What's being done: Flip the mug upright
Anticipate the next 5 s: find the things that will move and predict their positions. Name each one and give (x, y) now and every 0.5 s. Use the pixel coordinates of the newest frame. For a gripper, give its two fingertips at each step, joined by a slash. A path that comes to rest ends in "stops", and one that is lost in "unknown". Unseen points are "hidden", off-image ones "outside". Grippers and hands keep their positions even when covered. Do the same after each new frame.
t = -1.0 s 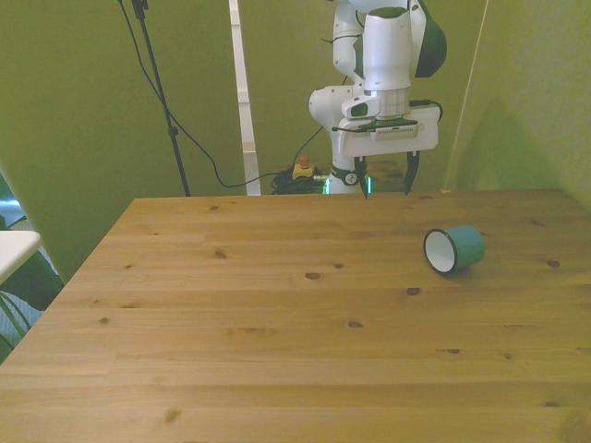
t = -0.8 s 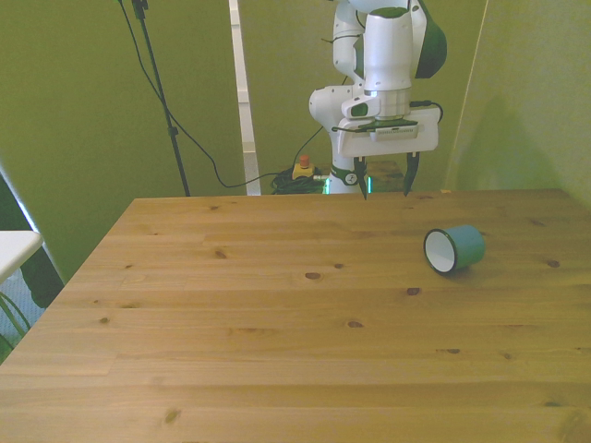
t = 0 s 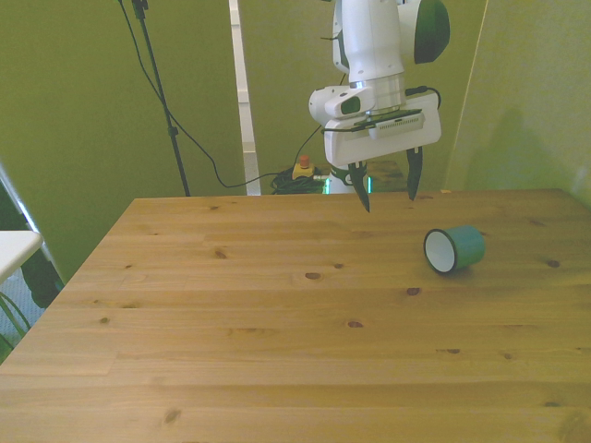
teal enamel mug: (454, 249) (454, 249) (454, 249) (454, 249) (454, 249) (454, 249) (454, 249) (455, 249) (458, 248) (461, 243) (459, 236)
gripper: (369, 207)/(410, 196) (389, 216)/(424, 194) (398, 235)/(431, 208) (424, 241)/(450, 207) (440, 247)/(463, 211) (454, 246)/(475, 209) (465, 243)/(484, 205) (463, 241)/(479, 210) (463, 238)/(472, 220) (469, 227)/(470, 227) (473, 214)/(473, 214)

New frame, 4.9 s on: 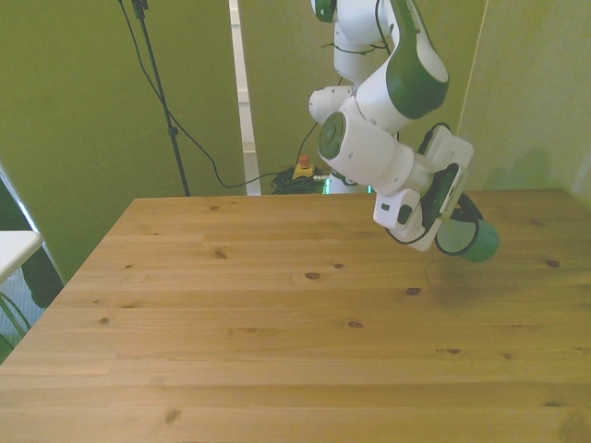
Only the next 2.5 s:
teal enamel mug: (467, 236) (428, 236) (382, 245) (364, 258) (362, 262) (360, 264)
gripper: (477, 217)/(477, 217) (439, 223)/(439, 223) (402, 236)/(402, 236) (383, 253)/(383, 253) (382, 257)/(382, 257) (379, 250)/(393, 247)

